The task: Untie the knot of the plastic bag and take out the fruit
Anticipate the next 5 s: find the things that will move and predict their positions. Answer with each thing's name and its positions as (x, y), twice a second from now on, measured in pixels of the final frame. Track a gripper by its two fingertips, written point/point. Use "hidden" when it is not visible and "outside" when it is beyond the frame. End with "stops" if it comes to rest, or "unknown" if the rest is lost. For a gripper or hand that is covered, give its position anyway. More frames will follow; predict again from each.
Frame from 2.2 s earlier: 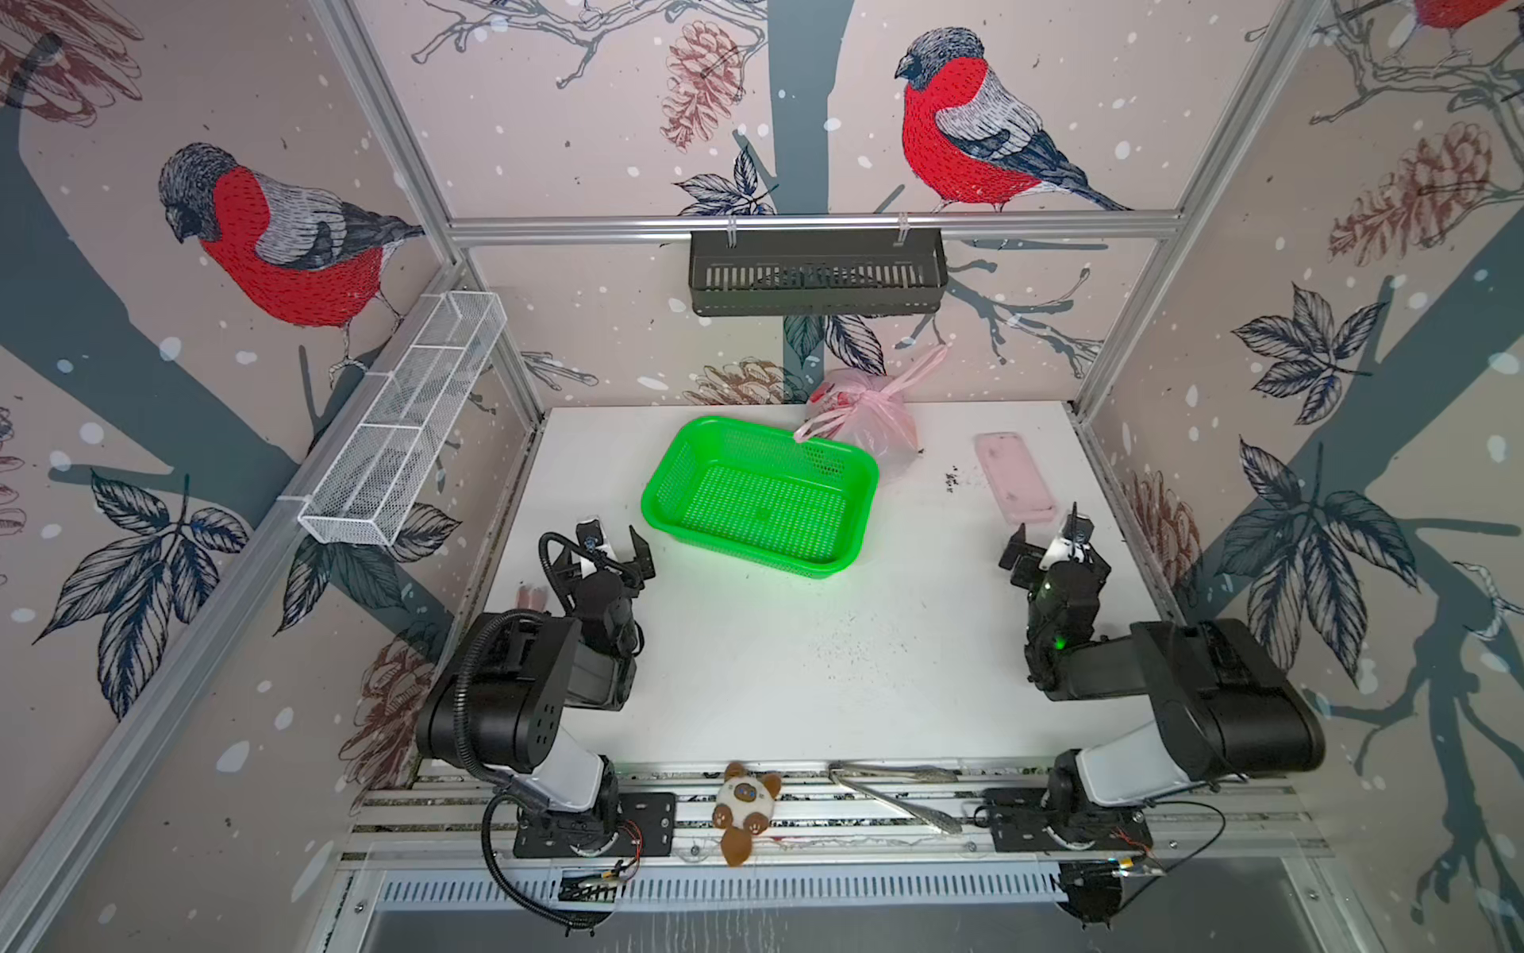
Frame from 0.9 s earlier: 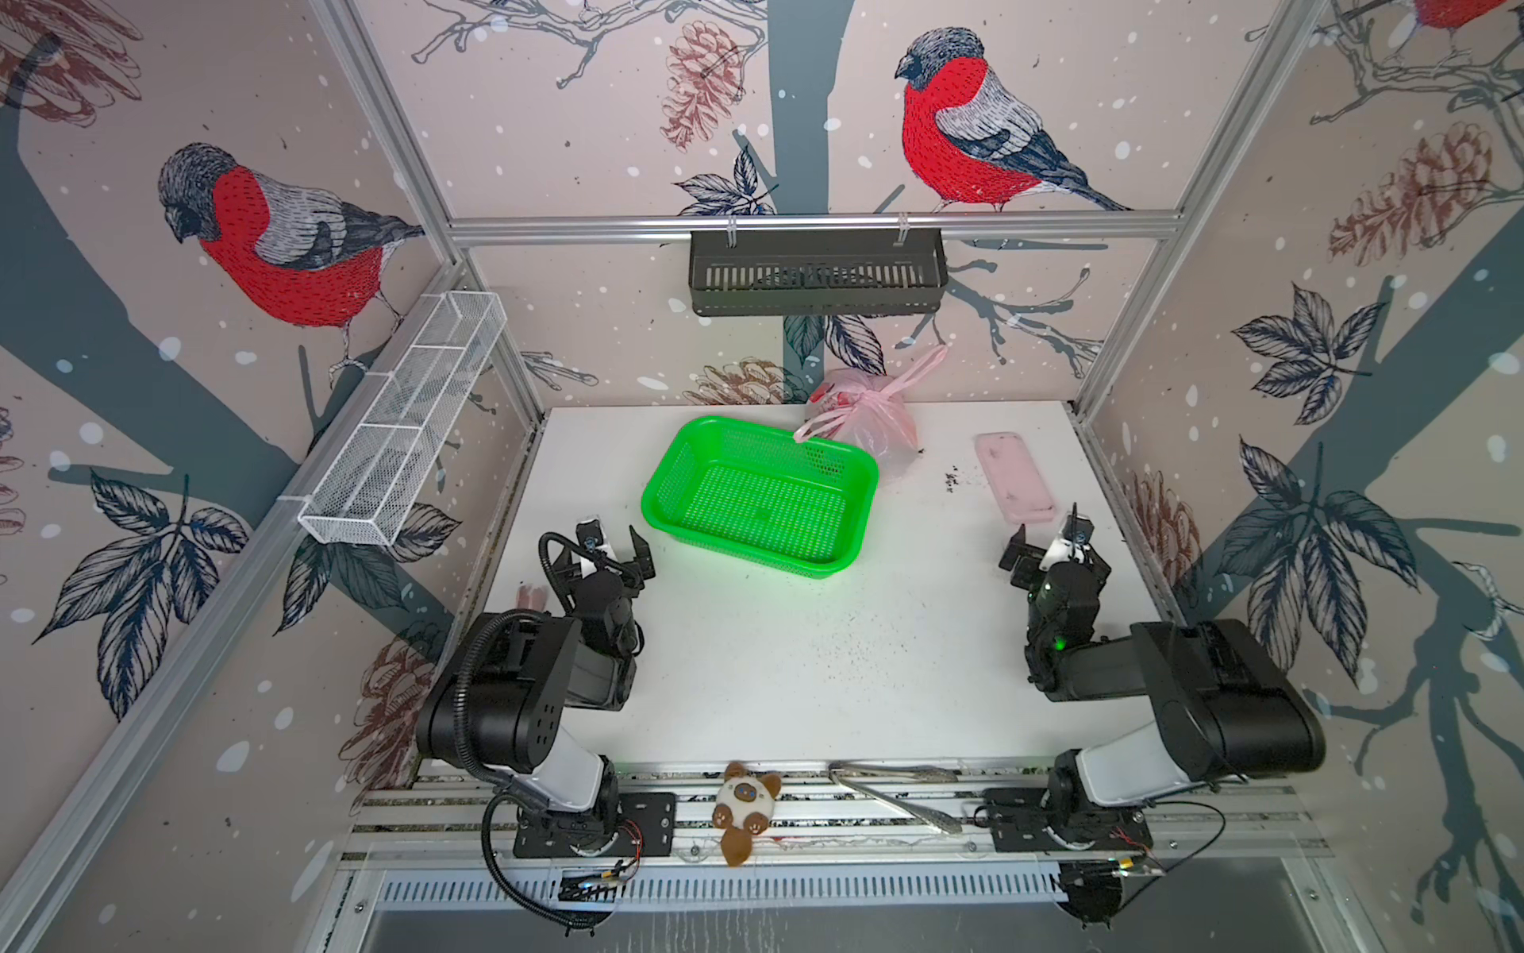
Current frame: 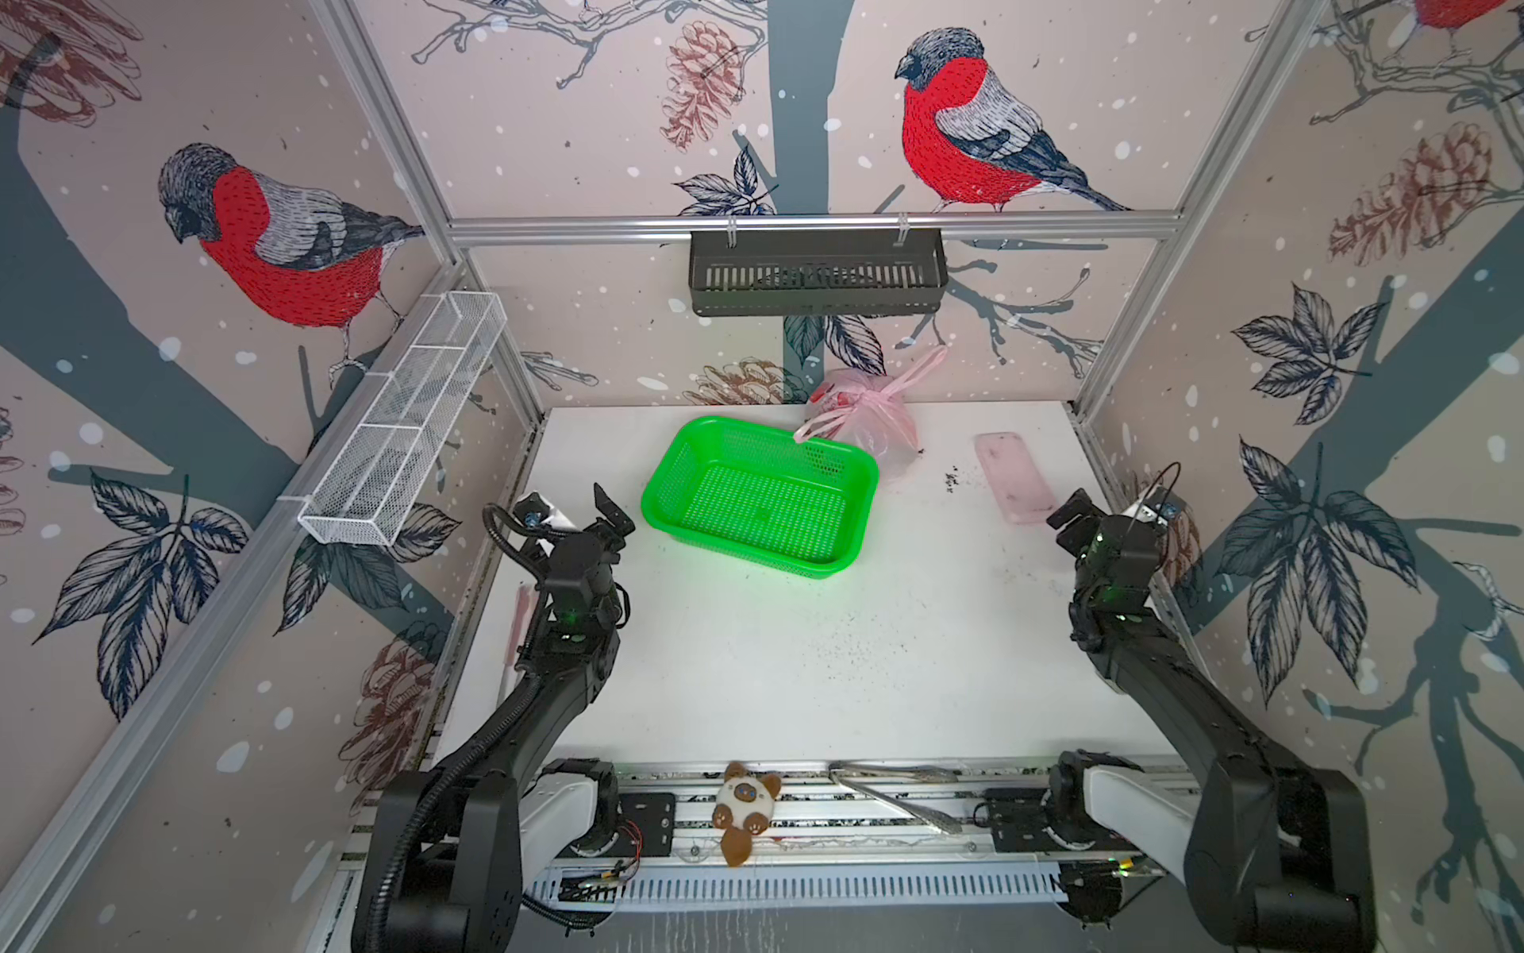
green plastic basket: (760, 496) (760, 496) (760, 496) (775, 510) (793, 530) (810, 561) (860, 599) (899, 610) (917, 596) stops
robot's left gripper: (540, 520)/(595, 486) (620, 553)/(658, 515) (676, 554)/(703, 520) (706, 541)/(719, 524) (715, 543)/(717, 540) (720, 546)/(725, 543) (784, 564)/(789, 562) (821, 565)/(827, 563) (833, 558)/(838, 555) (832, 558)/(837, 556) (824, 543)/(850, 534)
robot's right gripper: (1076, 493)/(1129, 531) (1009, 472)/(1061, 502) (983, 476)/(1039, 499) (982, 480)/(1037, 503) (978, 483)/(1033, 506) (987, 502)/(1045, 527) (1005, 502)/(1065, 530) (1025, 510)/(1086, 541) stops

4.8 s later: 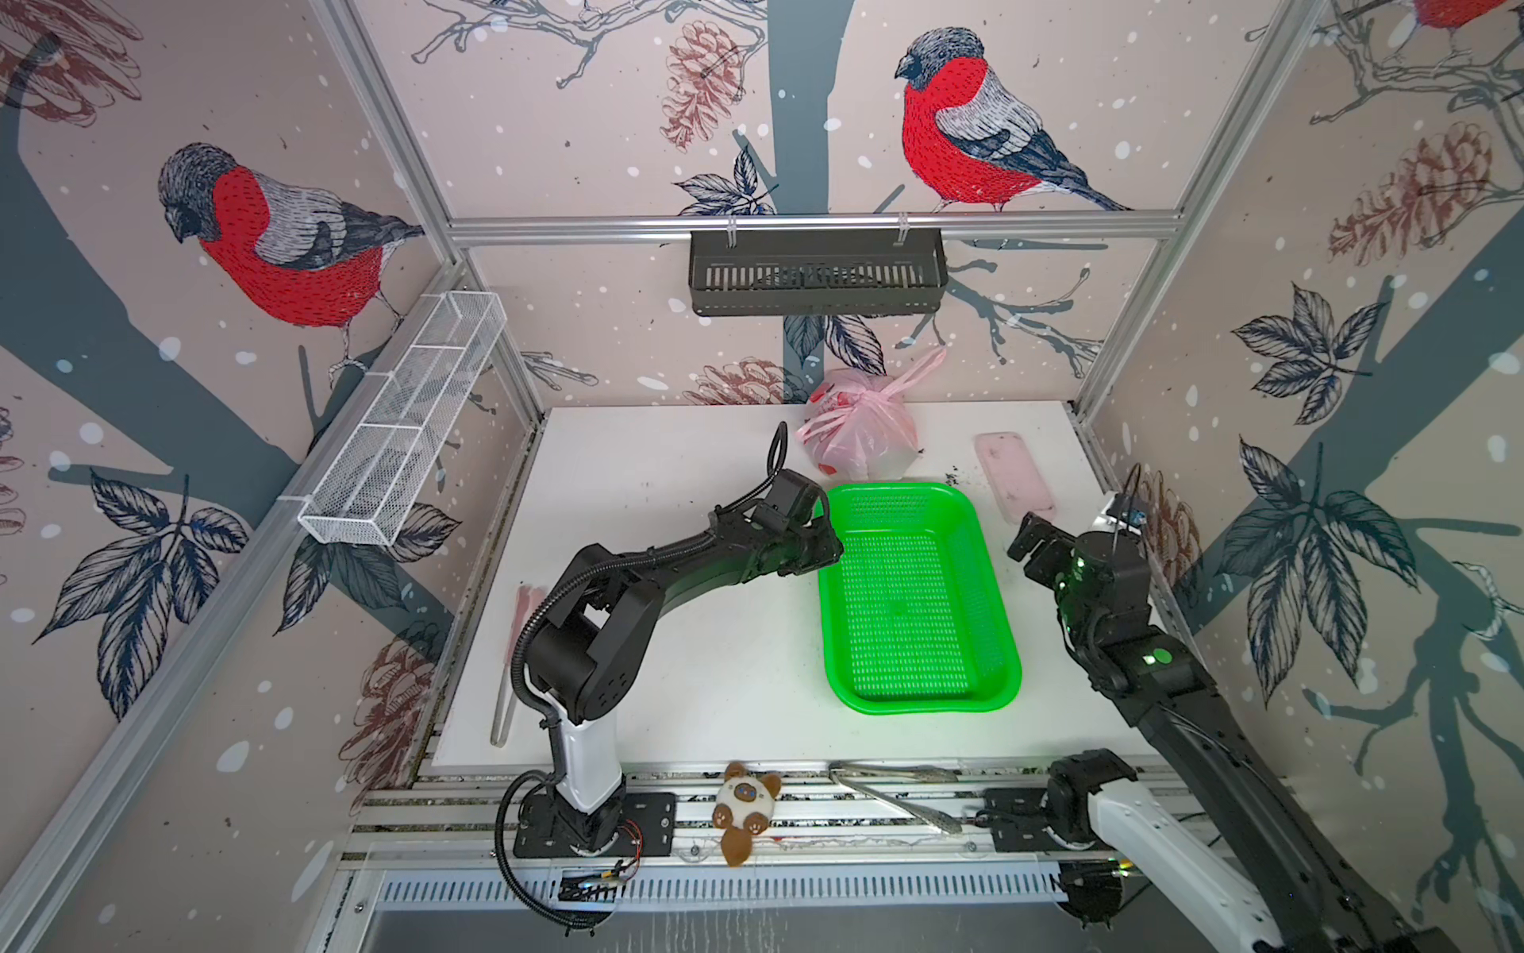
pink plastic bag: (864, 419) (864, 419) (864, 419) (864, 419) (864, 419) (838, 430) (781, 476) (748, 523) (744, 556) (739, 562) (726, 583)
robot's left gripper: (827, 553)/(843, 547) (805, 510)/(841, 499) (800, 425)/(845, 422) (817, 430)/(858, 429) (843, 426)/(859, 424) (802, 428)/(803, 428) (743, 481)/(744, 481) (702, 528)/(702, 527) (731, 582)/(736, 580) (704, 575)/(741, 564) (645, 560)/(689, 544)
robot's right gripper: (1029, 516)/(1089, 547) (1021, 518)/(1080, 549) (983, 526)/(1043, 550) (969, 523)/(1030, 545) (963, 520)/(1023, 541) (957, 521)/(1016, 541) (923, 509)/(980, 524) (881, 512)/(939, 520) (837, 523)/(896, 524) (774, 535)/(832, 527) (716, 543)/(760, 530)

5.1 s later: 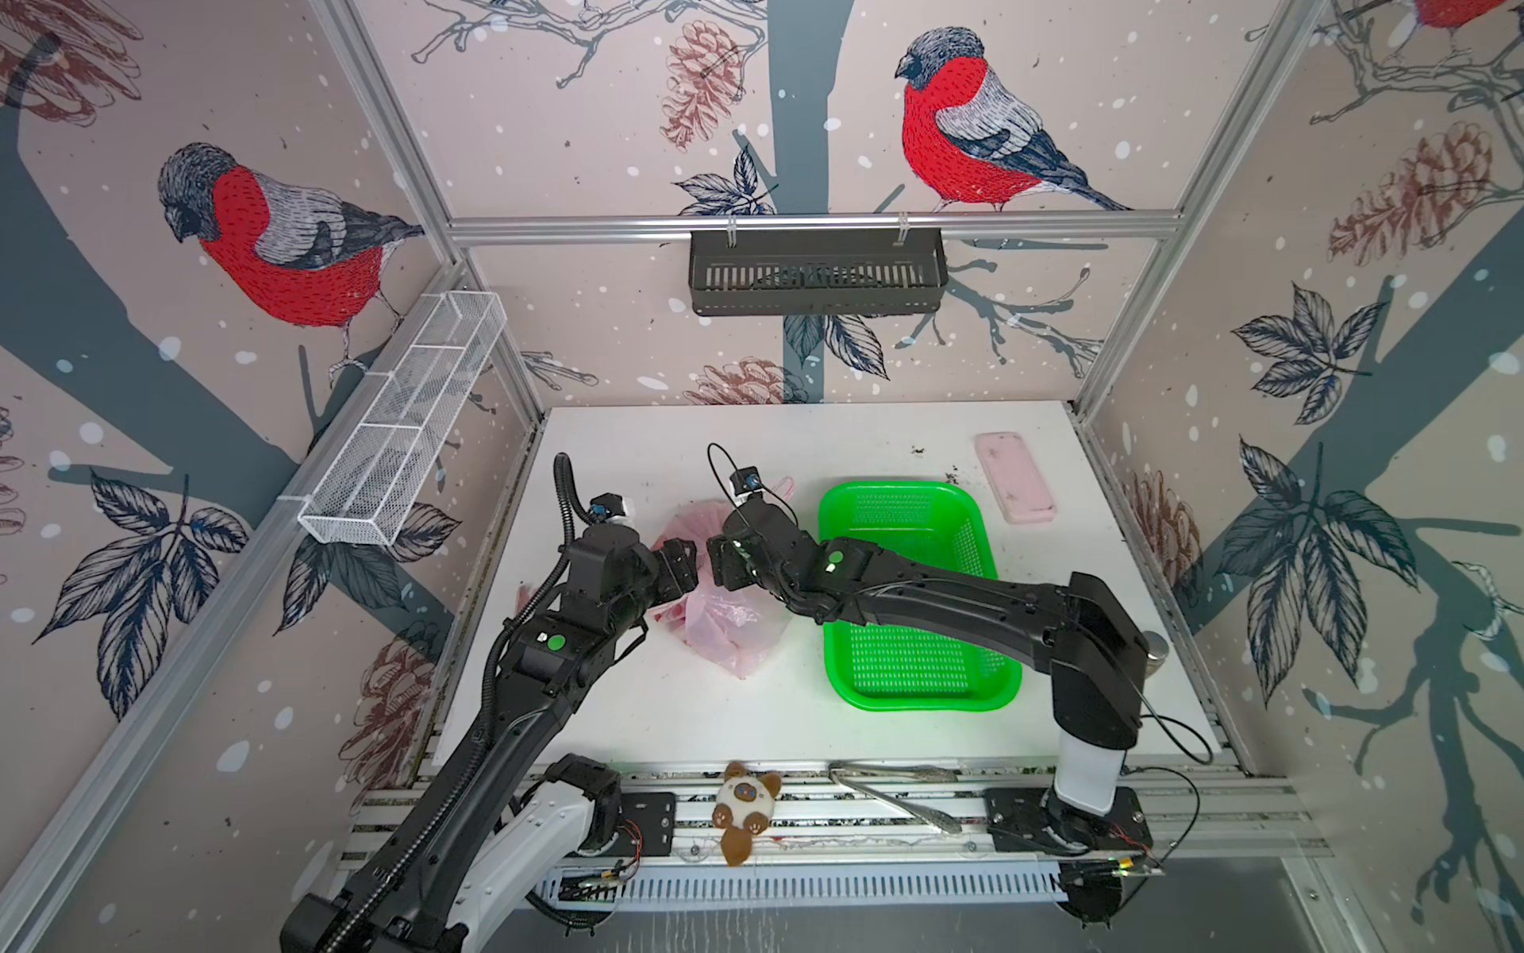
robot's left gripper: (648, 560)/(692, 544) (649, 575)/(697, 561) (646, 513)/(691, 498) (686, 520)/(726, 511) (717, 529)/(732, 527) (677, 526)/(678, 526) (620, 549)/(621, 549) (614, 560)/(635, 536) (612, 551)/(644, 522) (619, 556)/(651, 528) (629, 545)/(675, 526)
robot's right gripper: (708, 546)/(750, 534) (699, 583)/(739, 570) (710, 581)/(723, 577) (731, 594)/(733, 593) (720, 586)/(721, 585) (728, 576)/(730, 575) (778, 533)/(779, 533) (754, 533)/(778, 524) (715, 544)/(752, 521) (712, 543)/(734, 524) (717, 538)/(723, 533)

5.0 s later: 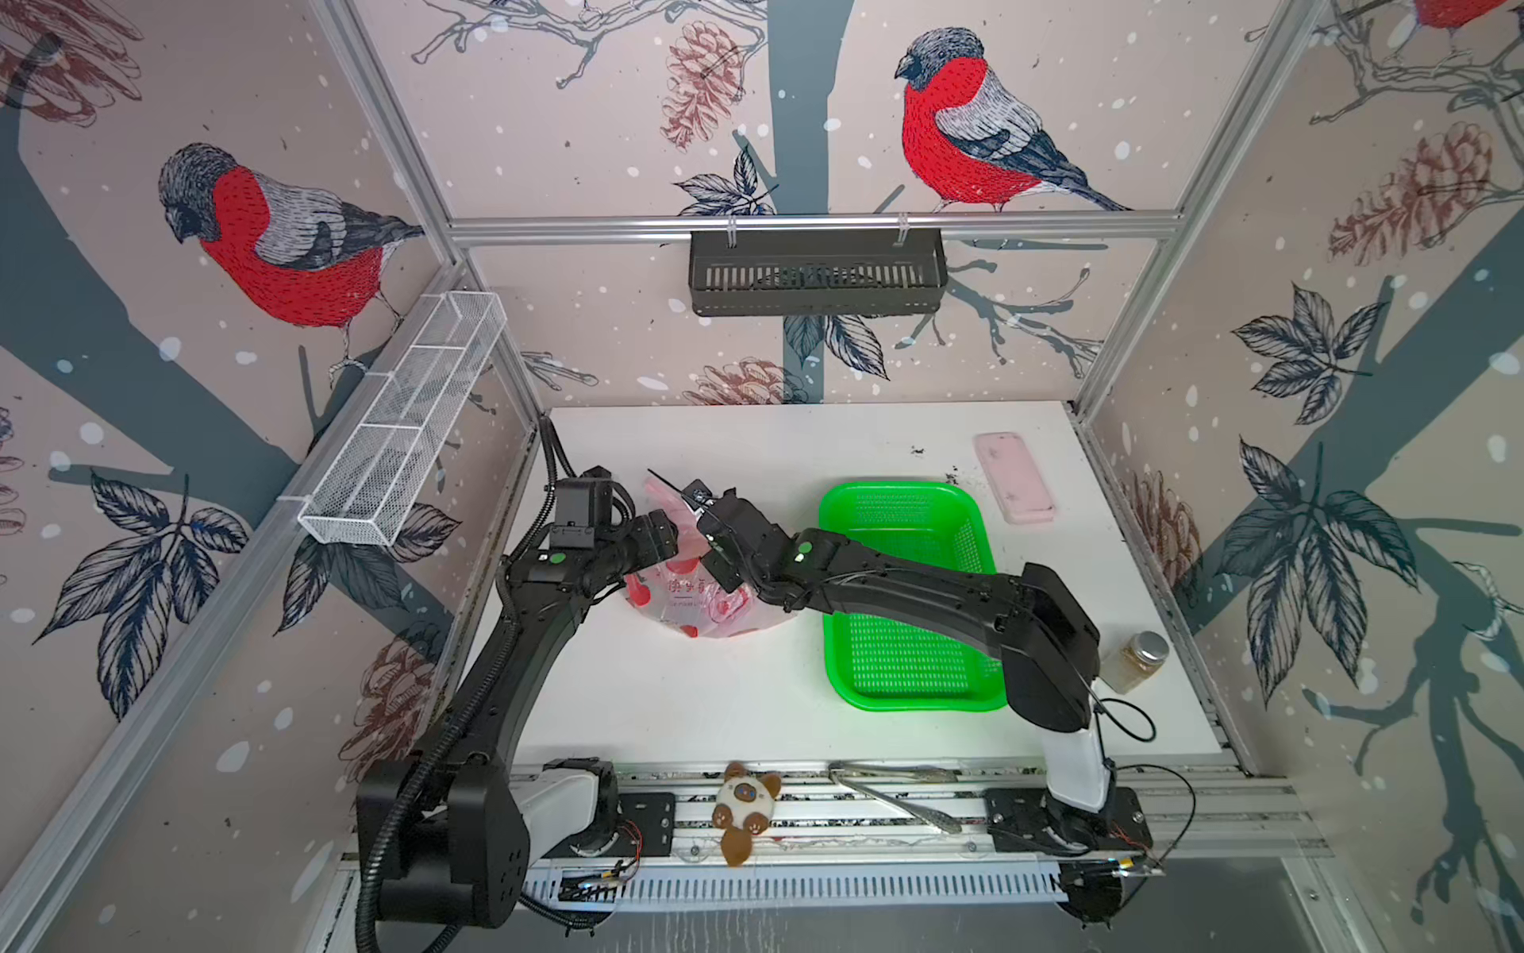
robot's left gripper: (627, 547)/(674, 528) (617, 549)/(664, 530) (627, 546)/(654, 530) (637, 540)/(659, 526) (640, 539)/(655, 529) (630, 544)/(642, 536) (639, 543)/(650, 536) (641, 537)/(648, 533) (627, 538)/(630, 536) (619, 549)/(631, 539) (649, 521)/(702, 510)
robot's right gripper: (717, 538)/(723, 533) (719, 534)/(721, 532) (740, 528)/(741, 527) (706, 543)/(730, 522) (732, 528)/(734, 527) (779, 509)/(781, 508) (707, 541)/(739, 511) (716, 532)/(724, 524) (763, 514)/(765, 512) (775, 513)/(777, 512) (749, 520)/(752, 519)

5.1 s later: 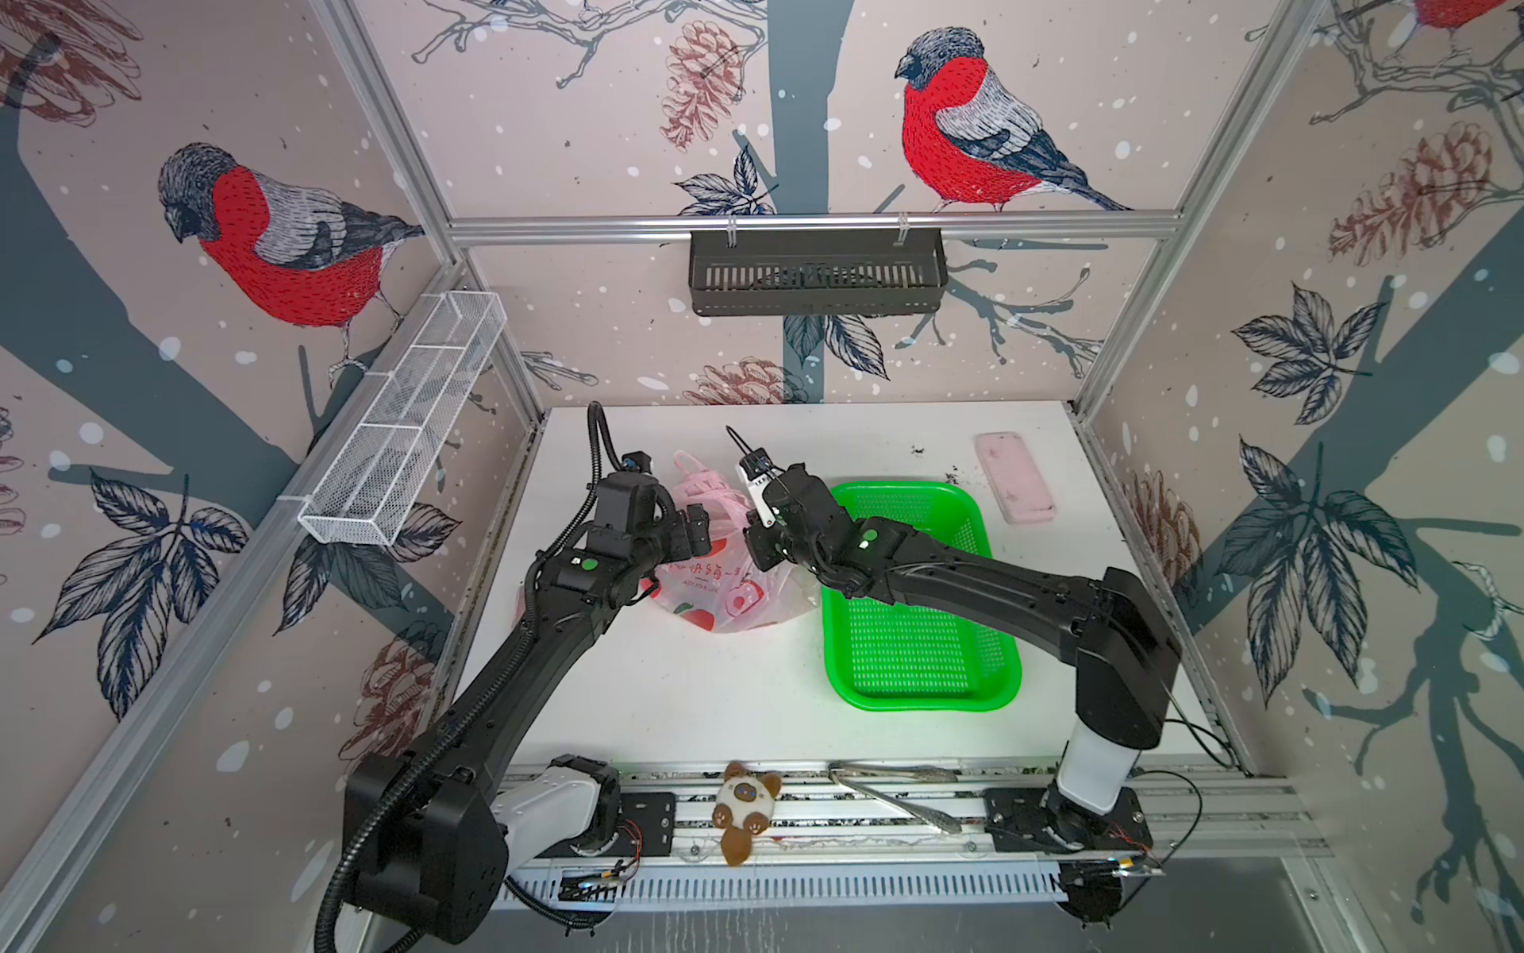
robot's left gripper: (649, 525)/(705, 516) (647, 507)/(701, 493) (614, 504)/(651, 482) (604, 505)/(644, 478) (629, 497)/(678, 476) (631, 471)/(680, 459) (654, 459)/(656, 459) (640, 473)/(641, 472) (632, 472)/(632, 472) (617, 444)/(617, 444) (601, 417)/(601, 416)
robot's right gripper: (747, 518)/(750, 517) (738, 528)/(740, 527) (758, 521)/(759, 520) (772, 515)/(773, 514) (761, 511)/(762, 510) (754, 511)/(756, 510) (717, 520)/(758, 496) (704, 507)/(746, 483) (731, 483)/(740, 479) (766, 455)/(768, 454) (755, 410)/(756, 410)

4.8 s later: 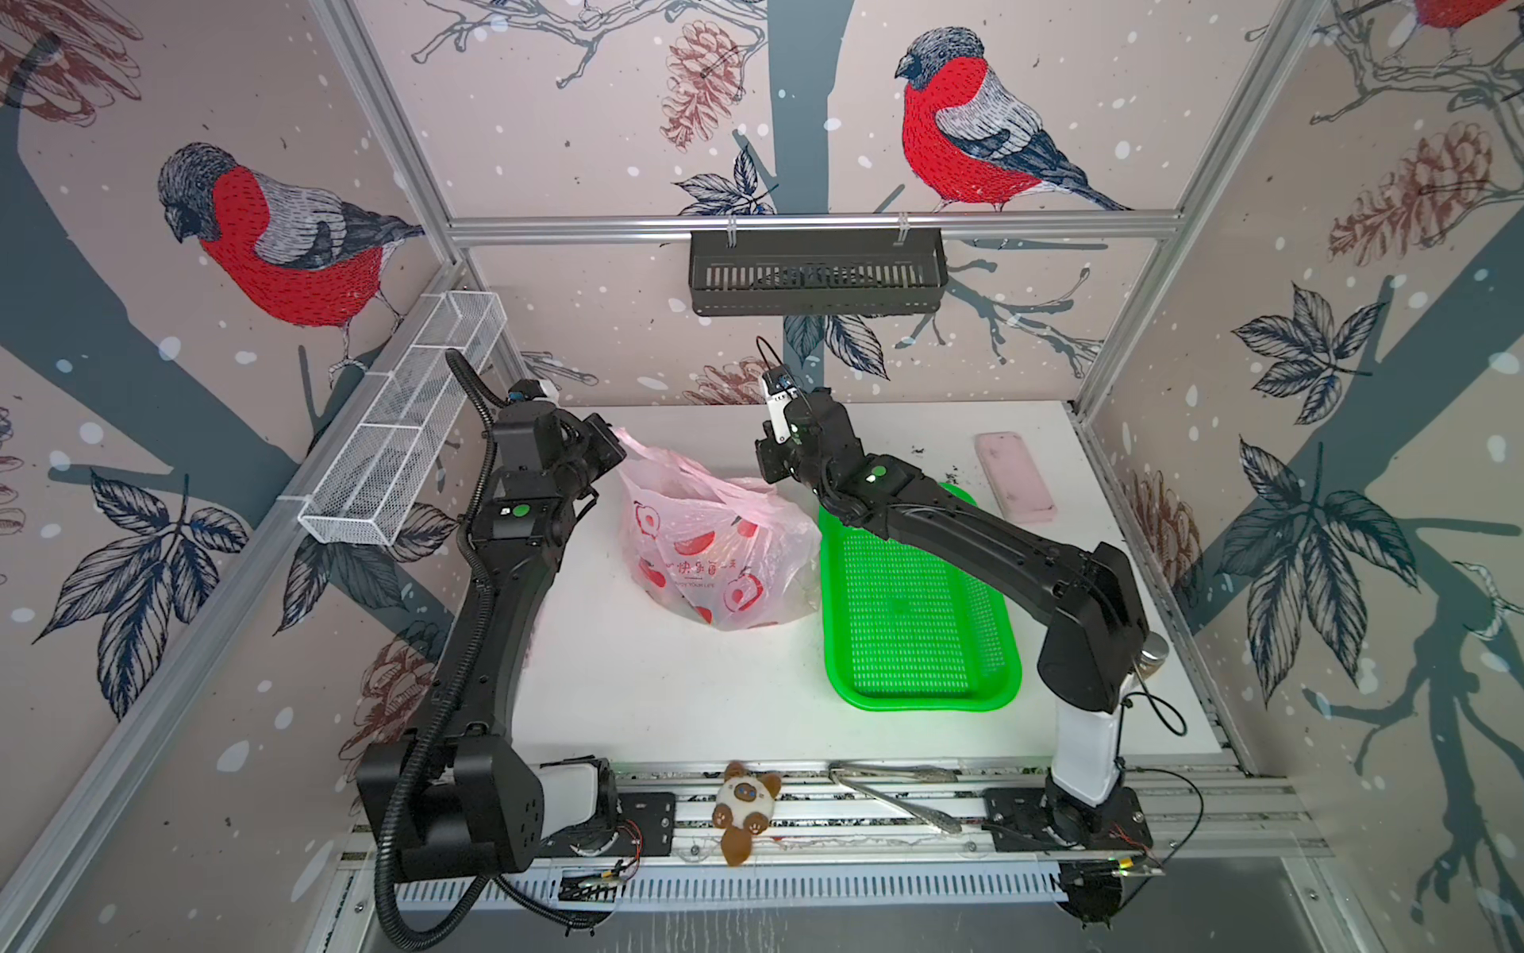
pink plastic bag: (719, 538) (717, 536) (717, 539) (716, 541) (712, 529) (705, 496) (710, 517) (698, 521) stops
robot's left gripper: (609, 427)/(609, 426) (603, 420)/(603, 419) (609, 432)/(609, 431) (611, 439)/(611, 439) (596, 418)/(597, 417) (591, 404)/(591, 403) (611, 490)/(611, 490) (611, 492)/(611, 492) (612, 491)/(612, 490) (619, 498)/(620, 498) (624, 502)/(624, 501)
robot's right gripper: (763, 427)/(765, 427) (719, 424)/(740, 412) (691, 488)/(719, 460) (710, 480)/(716, 474) (752, 428)/(754, 427) (762, 378)/(763, 377) (753, 461)/(780, 445) (726, 516)/(761, 509) (698, 493)/(731, 505) stops

